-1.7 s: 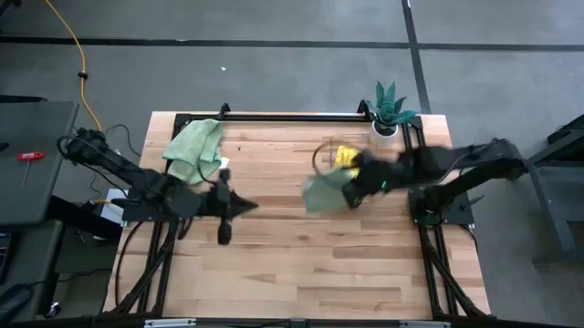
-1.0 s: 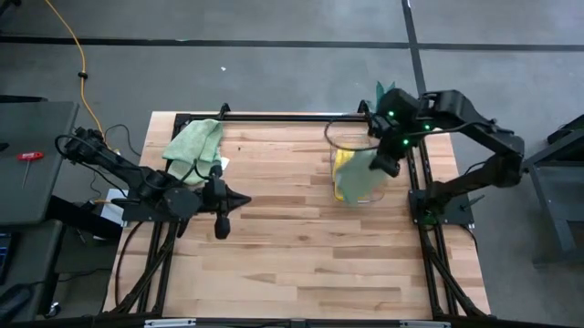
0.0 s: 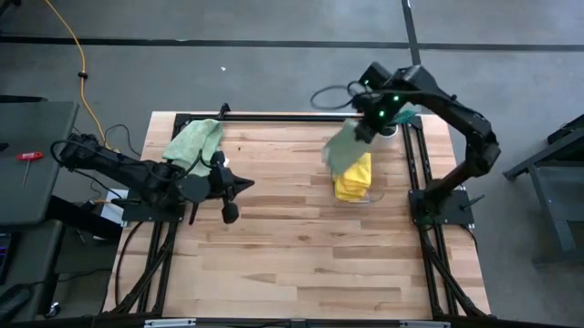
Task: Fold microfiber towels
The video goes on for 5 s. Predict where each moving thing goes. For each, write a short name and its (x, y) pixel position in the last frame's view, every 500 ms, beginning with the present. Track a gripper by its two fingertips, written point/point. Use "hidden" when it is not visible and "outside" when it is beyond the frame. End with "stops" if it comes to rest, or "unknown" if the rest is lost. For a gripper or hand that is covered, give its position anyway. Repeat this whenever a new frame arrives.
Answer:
robot's left gripper: (255, 183)/(255, 183) (255, 170)/(255, 170) stops
robot's right gripper: (356, 141)/(356, 141) (363, 126)/(363, 126) (348, 132)/(348, 132) (369, 150)/(369, 150) (363, 155)/(363, 155) (360, 163)/(360, 163) (363, 155)/(371, 153) (363, 140)/(371, 138) (364, 154)/(365, 154) (367, 145)/(367, 145) (368, 165)/(368, 165)

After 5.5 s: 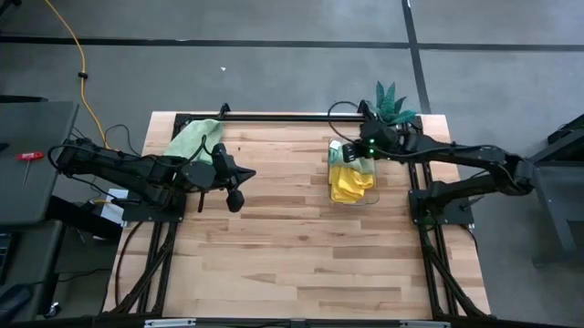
unfolded green microfiber towel: (194, 151) (194, 151) (194, 151) (194, 151) (194, 151) (194, 151) (194, 151) (194, 151) (195, 152) (205, 159) (229, 174)
robot's left gripper: (256, 173)/(256, 173) (256, 172)/(256, 172) (256, 171)/(256, 171) (248, 149)/(248, 149) (233, 135)/(236, 138) (208, 162)/(216, 171) (194, 173)/(202, 182) (192, 176)/(199, 184) (189, 181)/(192, 186) (227, 159)/(228, 160) (236, 191)/(236, 191)
robot's right gripper: (348, 145)/(348, 145) (334, 166)/(334, 166) (341, 143)/(341, 143) (327, 126)/(327, 126) (325, 127)/(325, 127) stops

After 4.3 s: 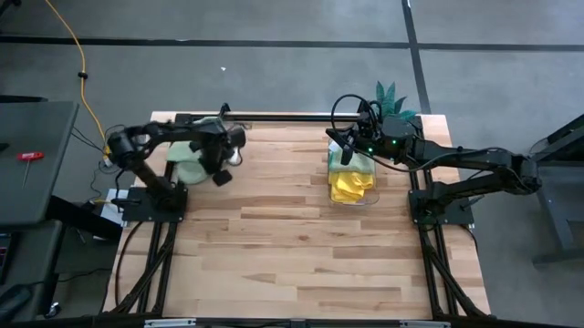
unfolded green microfiber towel: (195, 153) (220, 168) (244, 183) (252, 193) (250, 200) (248, 205) (248, 205) (248, 205) (248, 205) (248, 202) (251, 190)
robot's left gripper: (205, 174)/(206, 174) (234, 165)/(234, 165) (241, 214)/(241, 214) (230, 230)/(230, 230) (236, 243)/(236, 243) (234, 246)/(234, 246) (236, 245)/(236, 245) (237, 244)/(237, 244) (238, 242)/(238, 242) (231, 232)/(231, 232) (232, 198)/(232, 198)
robot's right gripper: (325, 131)/(325, 131) (325, 131)/(325, 131) (326, 131)/(326, 131) (312, 165)/(312, 165) (302, 191)/(302, 191) (286, 206)/(286, 205) (288, 205)/(296, 200) (291, 204)/(299, 200) (293, 208)/(298, 205) (294, 212)/(294, 212) (293, 180)/(293, 180)

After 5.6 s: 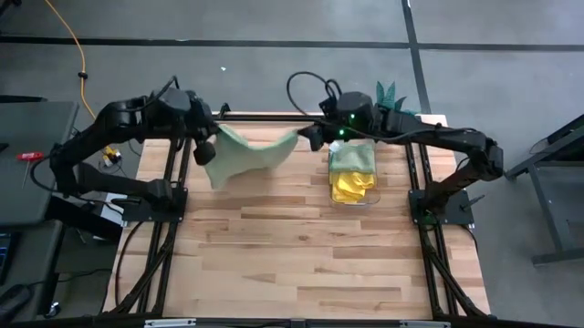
unfolded green microfiber towel: (246, 156) (251, 128) (243, 120) (243, 144) (243, 168) (242, 192) stops
robot's left gripper: (225, 129)/(225, 129) (211, 91)/(211, 91) (211, 75)/(211, 75) (231, 123)/(231, 123) (244, 218)/(244, 218) (235, 248)/(235, 248) stops
robot's right gripper: (298, 133)/(298, 133) (305, 95)/(305, 95) (313, 77)/(313, 77) (307, 103)/(307, 103) (305, 118)/(305, 118) (280, 161)/(280, 161) (260, 186)/(265, 183) (253, 191)/(258, 186) (249, 179)/(254, 172) (256, 190)/(262, 183) (262, 198)/(267, 193)

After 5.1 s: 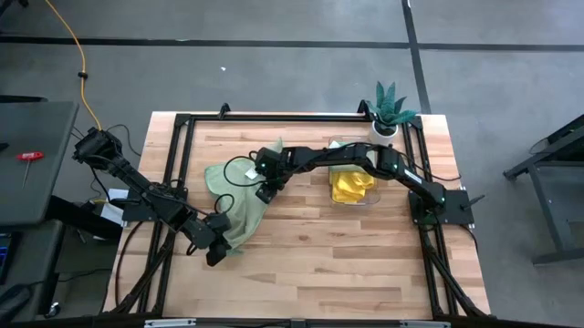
unfolded green microfiber towel: (242, 192) (247, 187) (252, 165) (263, 123) (269, 111) (241, 155) (235, 161) (239, 176) (243, 191) (247, 206) (245, 206)
robot's left gripper: (230, 248)/(230, 248) (229, 249)/(229, 249) (225, 166)/(225, 166) (225, 87)/(225, 87) (224, 88)/(224, 88) (198, 126)/(198, 126) (206, 168)/(206, 168) (271, 217)/(271, 217) (244, 212)/(244, 212) (189, 231)/(189, 231) (186, 239)/(186, 239)
robot's right gripper: (263, 197)/(267, 193) (275, 185)/(275, 185) (292, 132)/(292, 132) (307, 95)/(307, 95) (313, 98)/(313, 98) (326, 127)/(326, 127) (314, 146)/(314, 146) (317, 142)/(317, 142) (318, 149)/(318, 149) (309, 165)/(309, 165) (285, 181)/(285, 181)

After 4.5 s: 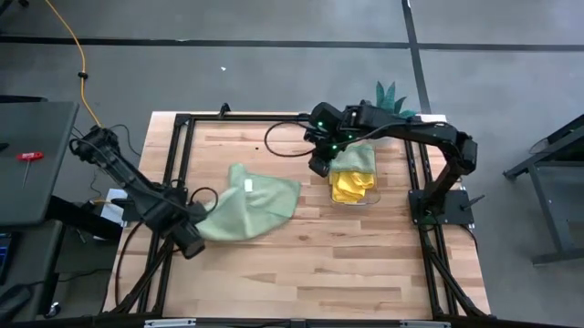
unfolded green microfiber towel: (247, 206) (245, 206) (245, 205) (248, 200) (252, 199) (257, 198) stops
robot's left gripper: (189, 231)/(189, 231) (186, 239)/(186, 239) (188, 240)/(188, 240) (198, 236)/(198, 236) (216, 218)/(216, 218) (231, 235)/(231, 235) (221, 255)/(221, 255) (215, 245)/(217, 254) (233, 180)/(240, 187) (238, 182)/(245, 187) (241, 186)/(247, 191)
robot's right gripper: (309, 165)/(309, 165) (285, 181)/(285, 181) (275, 202)/(278, 197) (294, 181)/(298, 176) (307, 161)/(312, 156) (290, 171)/(294, 167) (286, 175)/(290, 171) (290, 173)/(293, 168) (306, 169)/(309, 163) (324, 171)/(328, 167) (331, 170)/(335, 167)

